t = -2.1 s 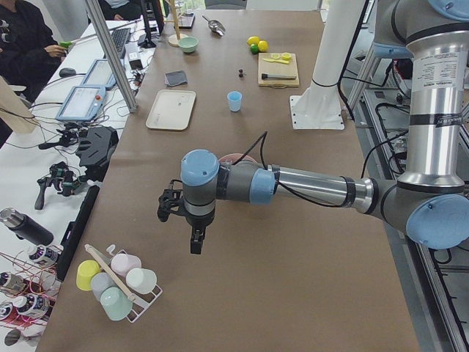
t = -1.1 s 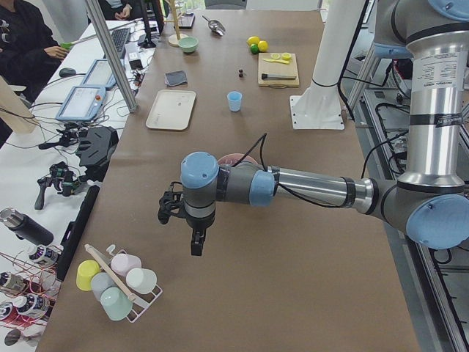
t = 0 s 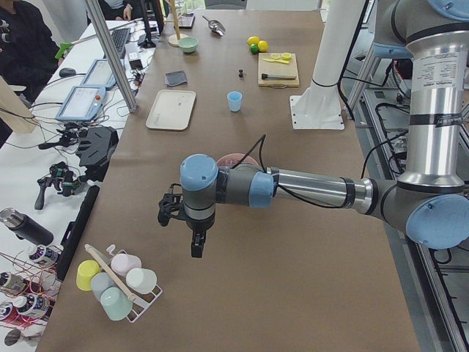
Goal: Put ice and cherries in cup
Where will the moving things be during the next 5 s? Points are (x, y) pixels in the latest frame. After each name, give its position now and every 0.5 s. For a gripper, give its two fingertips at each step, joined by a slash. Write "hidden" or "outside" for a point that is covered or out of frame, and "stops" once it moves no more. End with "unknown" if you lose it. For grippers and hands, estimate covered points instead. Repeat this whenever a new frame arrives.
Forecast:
robot's left gripper: (199, 254)/(204, 227) (199, 254)/(204, 228) (200, 255)/(204, 229) (200, 256)/(204, 230) (201, 257)/(205, 231) (201, 256)/(205, 230) (192, 244)/(199, 218) (181, 211)/(193, 189) (186, 190)/(197, 170) (193, 173)/(203, 154) (210, 166)/(218, 149)

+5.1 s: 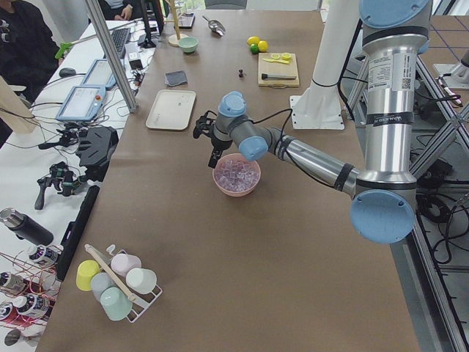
clear ice cube: (229, 177) (229, 177) (229, 177) (229, 177) (229, 177) (229, 177) (229, 177) (230, 175) (230, 169) (224, 150) (225, 125)
robot's left gripper: (213, 167)/(220, 150) (219, 172)/(226, 155) (224, 176)/(230, 160) (228, 180)/(234, 164) (228, 179)/(233, 167) (229, 181)/(233, 171) (230, 179)/(233, 171) (232, 176)/(234, 171) (233, 171)/(235, 166) (227, 153)/(229, 148) (221, 111)/(222, 105)

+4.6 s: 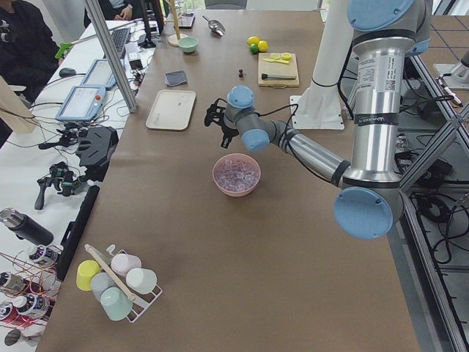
clear ice cube: (224, 147) (225, 121) (226, 103) hidden hidden hidden hidden hidden hidden hidden hidden
robot's left gripper: (225, 148)/(227, 143) (222, 107)/(223, 101) (232, 90)/(233, 85) (232, 94)/(233, 89) (231, 94)/(232, 89) (232, 91)/(233, 85) (230, 95)/(232, 79) (224, 99)/(228, 84) (218, 127)/(224, 111) (221, 153)/(228, 138) (222, 165)/(228, 149)

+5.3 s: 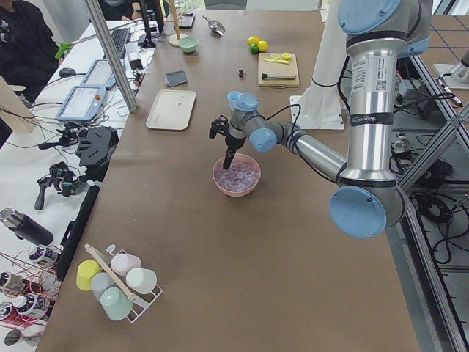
robot's left gripper: (225, 168)/(230, 154) (231, 174)/(237, 159) (235, 174)/(241, 160) (240, 175)/(247, 161) (243, 175)/(250, 161) (237, 177)/(243, 162) stops

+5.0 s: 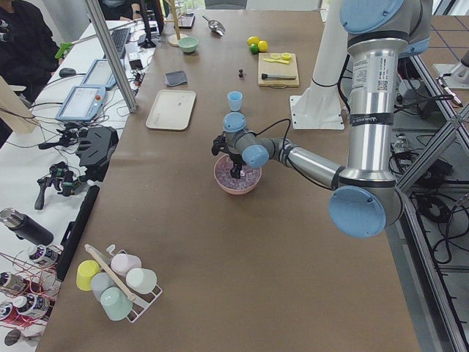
clear ice cube: (235, 177) (233, 172) (232, 166) (230, 156) (232, 131) (233, 106) (234, 86) (235, 88) (234, 92) (233, 95) hidden
robot's left gripper: (238, 178)/(243, 166) (240, 174)/(242, 170) (240, 169)/(242, 165) (228, 159)/(230, 154) (210, 126)/(212, 121) (216, 97)/(217, 93) (233, 85)/(233, 81) (232, 87)/(233, 83) (231, 92)/(232, 88) (231, 96)/(232, 90) (230, 98)/(232, 84)

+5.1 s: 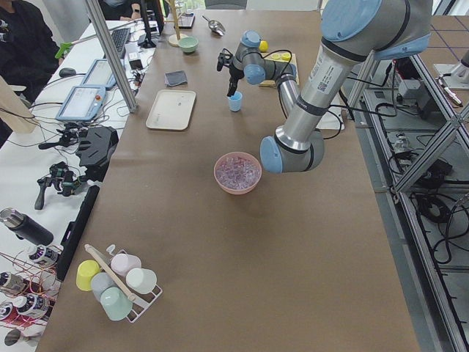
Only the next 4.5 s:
robot's left gripper: (229, 97)/(231, 83) (216, 113)/(220, 100) (215, 137)/(219, 125) (224, 160)/(227, 147) (231, 170)/(231, 156) (237, 165)/(236, 153) (235, 174)/(234, 161) (239, 177)/(238, 165) (247, 176)/(247, 166) (248, 177)/(248, 167)

